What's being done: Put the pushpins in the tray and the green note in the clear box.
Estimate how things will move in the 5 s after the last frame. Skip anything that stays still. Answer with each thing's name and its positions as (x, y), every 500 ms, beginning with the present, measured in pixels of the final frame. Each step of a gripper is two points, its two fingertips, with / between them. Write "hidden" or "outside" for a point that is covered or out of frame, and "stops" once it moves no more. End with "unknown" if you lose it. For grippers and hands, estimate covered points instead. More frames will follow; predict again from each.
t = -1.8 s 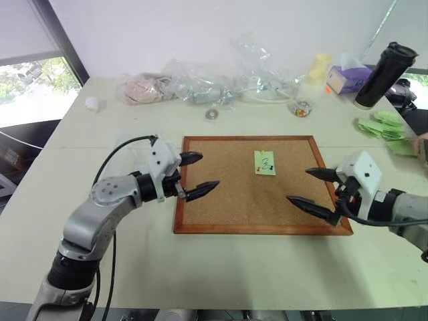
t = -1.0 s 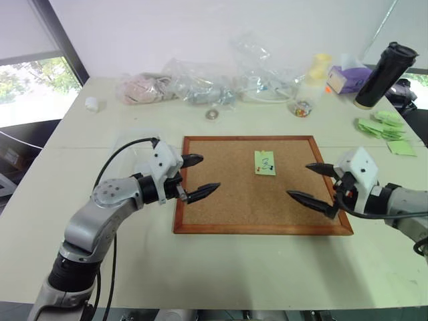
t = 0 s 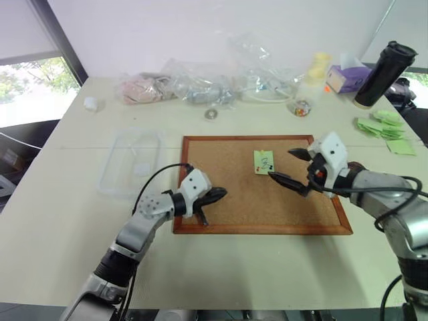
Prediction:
yellow pushpin: (262, 152) (262, 152) (262, 152) hidden hidden hidden hidden hidden (341, 168) stops
right gripper: (288, 151)/(267, 173) (275, 151)/(256, 160) (269, 150)/(256, 156) (263, 150)/(256, 153) (260, 150)/(257, 152) (305, 148)/(303, 150) (354, 161)/(352, 163) (355, 171)/(354, 173) (345, 163)/(333, 168) (340, 134)/(313, 142) (315, 146)/(296, 153)

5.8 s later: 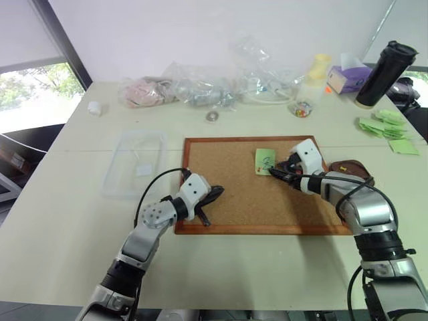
green note: (266, 162) (265, 160) (267, 162) (265, 162) (265, 162) (265, 162) (265, 162) (265, 162) (265, 162) (268, 154) (265, 157)
blue pushpin: (273, 168) hidden hidden hidden hidden hidden hidden hidden (354, 177) hidden hidden
right gripper: (276, 165)/(268, 170) (271, 161)/(270, 162) (347, 150)/(346, 152) (358, 165)/(352, 167) (357, 167)/(344, 170) (355, 169)/(336, 173) (322, 155)/(300, 161) (264, 161)/(254, 169) (260, 166)/(253, 171) (259, 161)/(257, 162) (258, 167)/(256, 169)

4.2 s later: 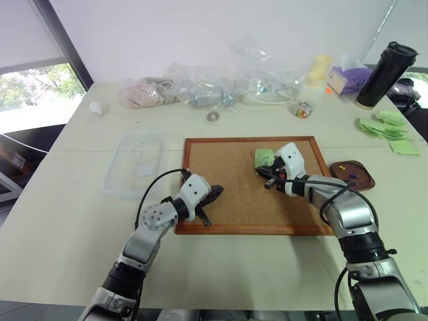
green note: (265, 162) (270, 148) (262, 163) (256, 167) (250, 171) (243, 174) (242, 176) (241, 179) (239, 181) (239, 182) (234, 174)
left gripper: (223, 187)/(225, 189) (223, 187)/(225, 189) (216, 188)/(219, 194) (226, 180)/(229, 184) (236, 172)/(238, 175) (244, 166)/(245, 167) (243, 167)/(244, 168) (241, 168)/(243, 169) (239, 169)/(241, 171) (238, 170)/(240, 171) (233, 161)/(235, 163)
right gripper: (257, 168)/(255, 169) (261, 156)/(259, 158) (257, 175)/(255, 177) (252, 177)/(250, 181) (246, 180)/(245, 184) (242, 182)/(241, 186) (287, 174)/(286, 177) (332, 166)/(330, 169) (361, 164)/(339, 166) (354, 154)/(327, 157) (308, 148)/(289, 165)

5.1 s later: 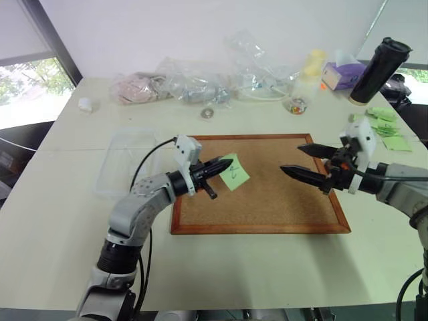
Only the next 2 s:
green note: (233, 172) (187, 138) (143, 147) (140, 162) (140, 165)
left gripper: (232, 159)/(233, 160) (183, 124)/(184, 126) (138, 136)/(139, 138) (129, 146)/(137, 148) (147, 143)/(164, 153)
right gripper: (298, 147)/(280, 167) (275, 144)/(261, 167) (323, 152)/(305, 167) (271, 151)/(259, 174) (274, 154)/(262, 176)

